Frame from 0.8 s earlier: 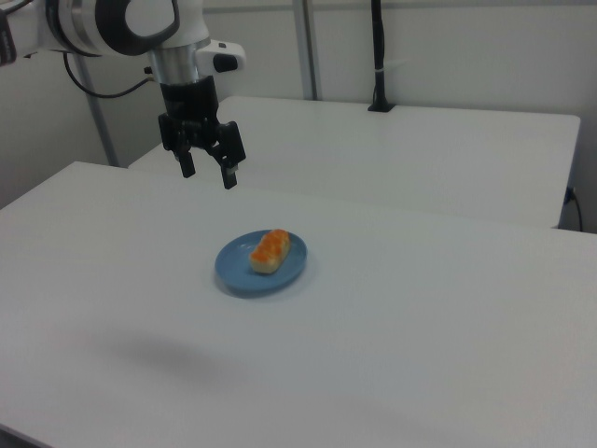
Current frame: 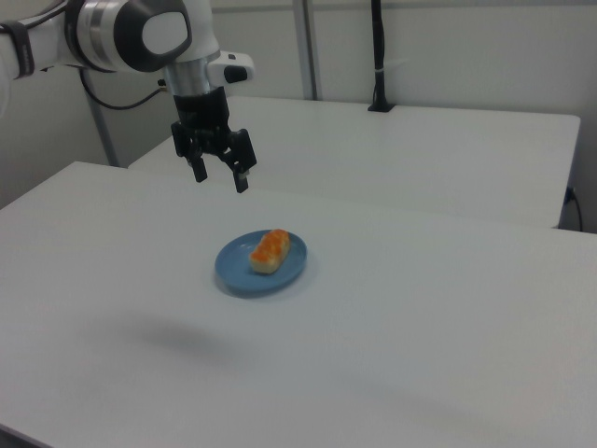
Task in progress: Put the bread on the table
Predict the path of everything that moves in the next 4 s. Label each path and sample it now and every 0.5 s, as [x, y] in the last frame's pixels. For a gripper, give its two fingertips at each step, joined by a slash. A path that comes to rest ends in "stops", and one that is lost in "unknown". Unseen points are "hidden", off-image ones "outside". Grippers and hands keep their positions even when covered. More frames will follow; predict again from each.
orange-topped bread: [271, 251] [271, 251] [270, 251] [270, 251] [285, 254] [322, 263] [360, 271] [369, 283] [371, 297]
gripper: [244, 190]/[206, 181] [272, 196]/[238, 185] [284, 221]/[253, 210] [279, 244]/[250, 238] [275, 248]/[260, 246] [286, 229]/[271, 229] [366, 251]/[349, 253] [384, 280]/[354, 281] [349, 222]/[310, 218]

